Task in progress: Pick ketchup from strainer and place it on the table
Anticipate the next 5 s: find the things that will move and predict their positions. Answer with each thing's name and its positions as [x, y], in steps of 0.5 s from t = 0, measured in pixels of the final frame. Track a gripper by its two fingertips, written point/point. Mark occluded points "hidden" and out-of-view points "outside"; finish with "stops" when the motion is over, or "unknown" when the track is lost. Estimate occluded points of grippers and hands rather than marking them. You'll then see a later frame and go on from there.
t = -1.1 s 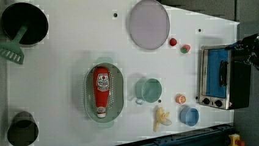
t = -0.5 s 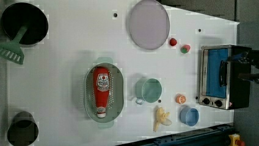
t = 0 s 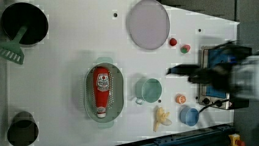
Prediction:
red ketchup bottle: [102, 90] [102, 90] [102, 90] [102, 90] [101, 90] [104, 91] [113, 87] [141, 64] [176, 51] [201, 48] [197, 53]
black robot gripper: [166, 74]/[189, 80] [115, 92]/[129, 94] [94, 94]/[109, 96] [92, 95]/[108, 96] [93, 90]/[108, 90] [96, 89]/[110, 90] [103, 84]/[117, 86] [130, 62]/[144, 64] [166, 48]/[178, 51] [192, 45]/[203, 47] [188, 51]/[200, 52]

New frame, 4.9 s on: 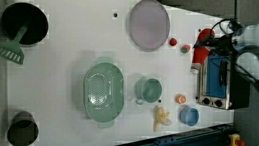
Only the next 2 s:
red ketchup bottle: [202, 50] [179, 64] [168, 78] [167, 80] [168, 80]
black robot gripper: [193, 47]/[205, 49] [172, 62]/[183, 64] [162, 73]/[174, 76] [176, 59]/[188, 69] [200, 41]/[214, 51]

